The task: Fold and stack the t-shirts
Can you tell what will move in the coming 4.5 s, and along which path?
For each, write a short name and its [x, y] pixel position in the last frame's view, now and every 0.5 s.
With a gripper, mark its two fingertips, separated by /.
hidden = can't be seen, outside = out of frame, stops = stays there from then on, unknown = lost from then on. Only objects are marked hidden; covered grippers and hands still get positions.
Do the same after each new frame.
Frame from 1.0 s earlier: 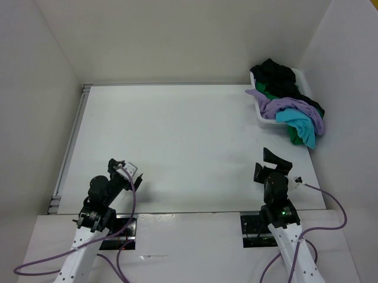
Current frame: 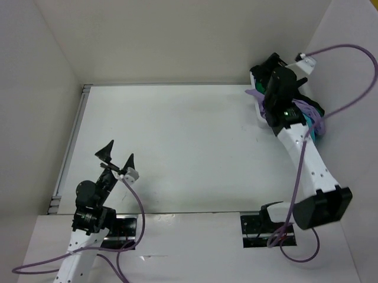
purple t-shirt: [288, 108] [288, 108] [288, 108] [287, 108] [284, 101] [282, 99] [282, 100] [280, 98] [279, 96] [278, 95]
turquoise t-shirt: [299, 125] [299, 125] [299, 125] [298, 124] [291, 113] [288, 113] [288, 117] stops
green t-shirt: [288, 112] [288, 112] [288, 112] [289, 110] [297, 109] hidden hidden hidden hidden [302, 112]
robot's left gripper: [115, 140]/[132, 152] [113, 108]/[132, 120] [136, 121]/[149, 127] [138, 122]/[151, 129] [137, 121]/[150, 127] [135, 116]/[149, 124] [136, 124]/[150, 131] stops
robot's right gripper: [264, 64]/[282, 78] [294, 80]/[313, 89] [286, 99]/[303, 106] [292, 107]/[292, 107] [293, 83]/[293, 83] [298, 80]/[300, 81] [276, 91]/[293, 96] [283, 102]/[284, 102] [299, 73]/[299, 73] [299, 76]/[299, 76]

